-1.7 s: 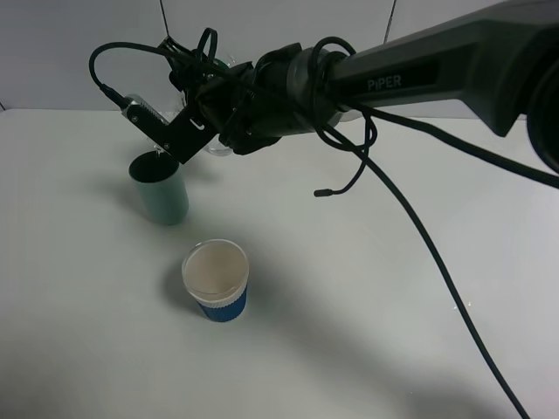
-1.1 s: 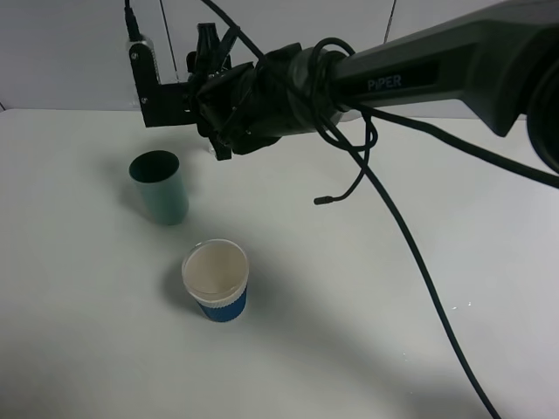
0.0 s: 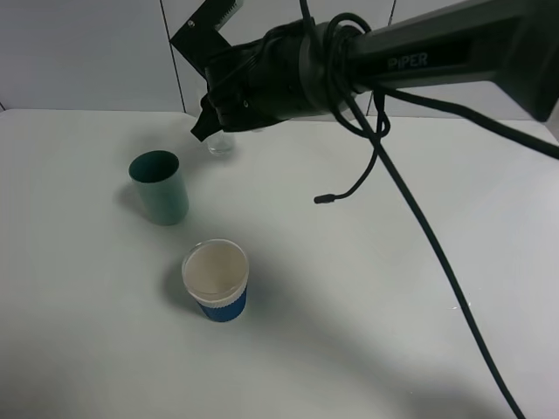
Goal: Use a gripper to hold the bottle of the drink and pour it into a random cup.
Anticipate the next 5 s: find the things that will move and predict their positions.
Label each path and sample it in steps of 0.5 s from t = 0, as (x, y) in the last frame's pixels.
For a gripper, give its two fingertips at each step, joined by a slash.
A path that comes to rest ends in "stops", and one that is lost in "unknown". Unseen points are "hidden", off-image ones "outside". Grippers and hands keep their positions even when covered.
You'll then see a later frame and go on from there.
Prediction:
clear plastic bottle with green label: (231, 98) (237, 106) (243, 114) (251, 119) (262, 123) (275, 115) (289, 106) (303, 125) (328, 141) (328, 158) (328, 164)
black robot gripper: (194, 133)/(214, 98) (193, 139)/(218, 110) (193, 144)/(222, 120) (213, 153)/(234, 125) (236, 163)/(247, 131) (252, 161)/(259, 130) (268, 160)/(270, 130) (279, 176)/(284, 146) (299, 191)/(308, 158) (300, 204)/(310, 174) (299, 209)/(310, 179)

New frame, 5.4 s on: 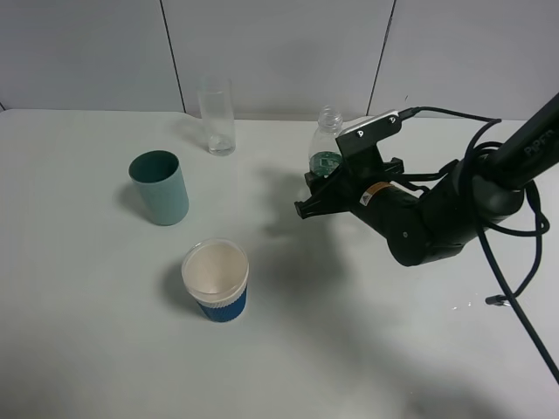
black robot gripper: (298, 209)/(307, 177) (295, 199)/(300, 168) (292, 189)/(293, 159) (303, 159)/(303, 125) (315, 129)/(312, 92) (375, 93)/(368, 57) outside outside outside outside outside

